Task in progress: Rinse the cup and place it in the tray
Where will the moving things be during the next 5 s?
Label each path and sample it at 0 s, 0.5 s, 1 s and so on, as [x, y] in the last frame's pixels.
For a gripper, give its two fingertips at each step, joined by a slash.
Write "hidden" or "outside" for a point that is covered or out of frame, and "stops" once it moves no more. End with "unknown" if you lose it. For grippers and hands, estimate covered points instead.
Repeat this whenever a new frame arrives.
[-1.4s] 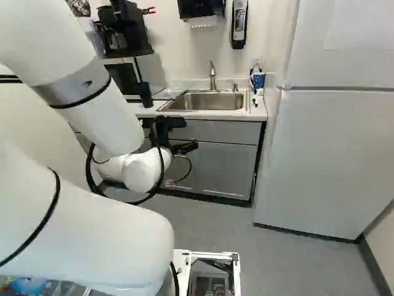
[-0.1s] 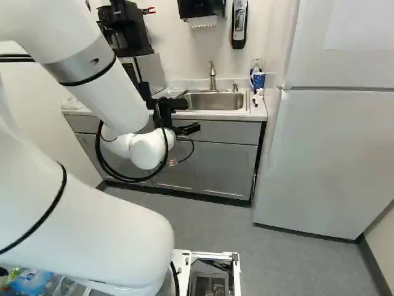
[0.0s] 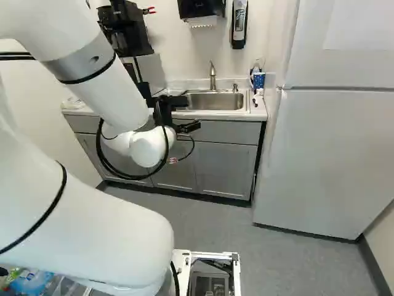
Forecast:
black two-finger gripper: [165, 122]/[199, 123] [165, 117]/[199, 119] [165, 113]/[199, 114] [165, 108]/[199, 109] [164, 102]/[199, 103] [164, 93]/[199, 94] [163, 84]/[199, 84] [163, 75]/[199, 76] [162, 68]/[199, 68] [161, 63]/[199, 63] [161, 58]/[199, 58]

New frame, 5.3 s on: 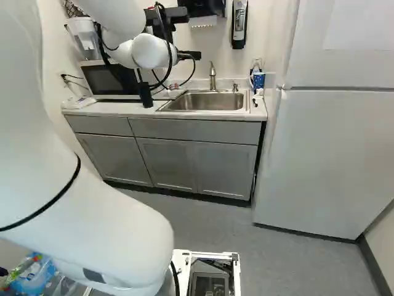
dark blue tumbler cup: [145, 95] [141, 96] [138, 97] [134, 99] [134, 102] [131, 105] [128, 107] stops
metal faucet lever: [212, 65] [212, 66] [212, 66] [212, 67] [220, 67] [222, 69] stops
black two-finger gripper: [161, 55]/[199, 55] [161, 55]/[199, 55] [161, 55]/[199, 55] [161, 55]/[199, 55] [161, 55]/[199, 55] [161, 55]/[199, 55] [161, 55]/[199, 55] [161, 55]/[199, 55] [163, 56]/[200, 55] [168, 59]/[204, 58] [174, 64]/[208, 63]

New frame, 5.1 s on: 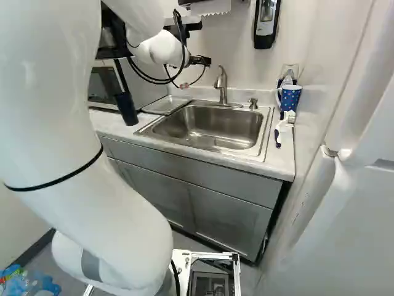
black two-finger gripper: [175, 65]/[209, 64] [182, 70]/[214, 68] [189, 73]/[219, 71] [191, 73]/[220, 70] [192, 72]/[222, 70] [192, 70]/[221, 68] [190, 67]/[220, 65] [189, 65]/[219, 63] [180, 69]/[211, 67] [172, 77]/[205, 75] [170, 88]/[202, 87]

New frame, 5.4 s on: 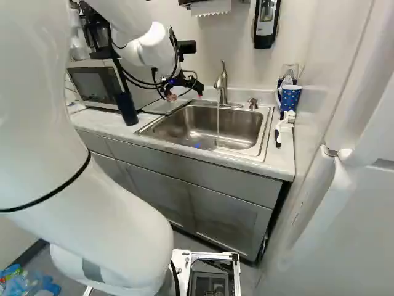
black two-finger gripper: [167, 97]/[201, 96] [173, 102]/[206, 102] [182, 104]/[214, 104] [184, 104]/[216, 105] [182, 104]/[214, 105] [173, 104]/[205, 104] [162, 104]/[195, 104] [151, 104]/[185, 104] [140, 106]/[174, 104] [130, 105]/[164, 104] [118, 107]/[153, 104]

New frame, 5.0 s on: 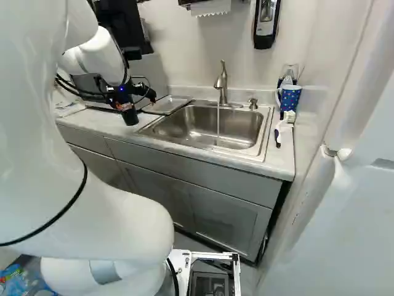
black two-finger gripper: [118, 107]/[153, 104] [108, 107]/[144, 104] [103, 108]/[140, 104] [105, 110]/[141, 107] [107, 113]/[141, 109] [108, 112]/[142, 108] [109, 109]/[143, 106] [111, 107]/[145, 104] [113, 106]/[146, 103] [114, 107]/[147, 104] [115, 109]/[147, 105]

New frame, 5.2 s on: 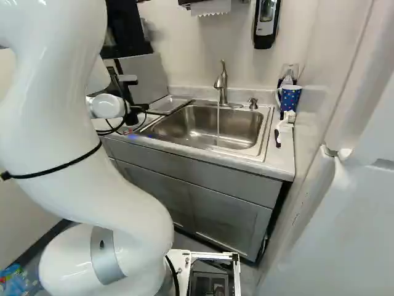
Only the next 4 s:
dark blue tumbler cup: [126, 109] [128, 108] [130, 107] [135, 101] [142, 92] [150, 89] [160, 87] [170, 87] [177, 86]
black two-finger gripper: [116, 109]/[147, 106] [121, 109]/[138, 106] [122, 108]/[139, 105] [128, 102]/[145, 99] [135, 94]/[151, 91] [142, 91]/[159, 89] [152, 89]/[169, 87] [162, 89]/[178, 87] [169, 88]/[185, 87]

